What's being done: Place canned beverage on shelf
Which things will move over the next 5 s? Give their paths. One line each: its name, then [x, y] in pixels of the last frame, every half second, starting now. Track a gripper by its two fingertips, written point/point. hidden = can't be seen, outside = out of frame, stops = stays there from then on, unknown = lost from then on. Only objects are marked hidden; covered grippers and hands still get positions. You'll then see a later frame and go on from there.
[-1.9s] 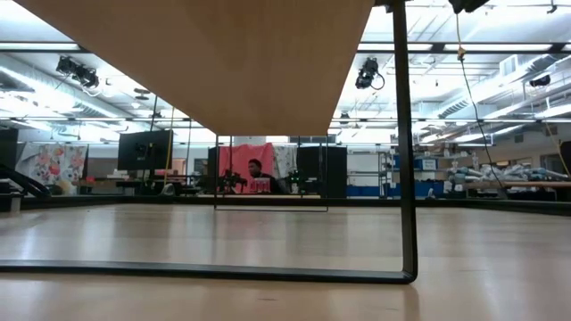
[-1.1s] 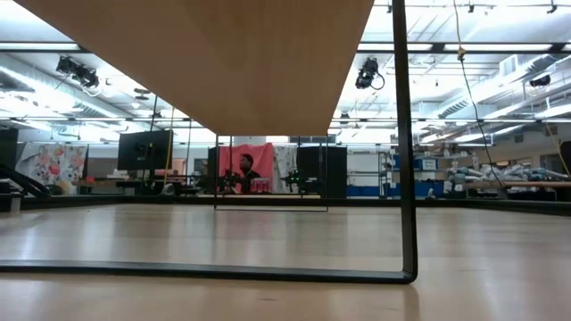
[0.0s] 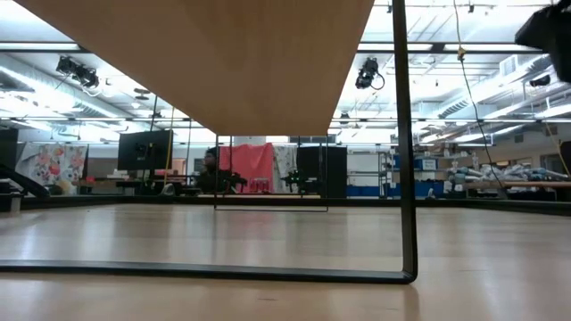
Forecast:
pink beverage can: hidden hidden hidden hidden hidden hidden hidden [550, 57] [496, 5] hidden hidden
right gripper: [516, 40]/[534, 16] [551, 26]/[564, 9] outside outside outside outside outside outside outside outside outside

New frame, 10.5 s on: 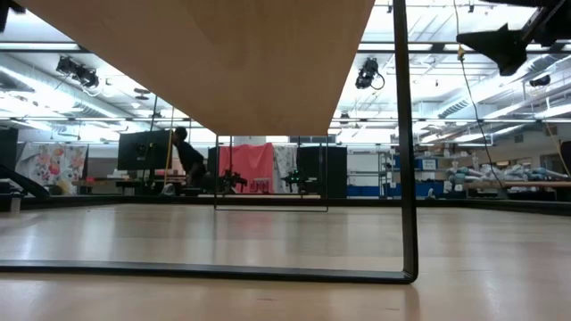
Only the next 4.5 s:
left gripper: outside [121, 61]/[109, 37] [129, 75]/[118, 48] [134, 79]/[122, 52] stops
right gripper: [456, 38]/[473, 0] [459, 39]/[482, 2] [451, 69]/[464, 33] stops

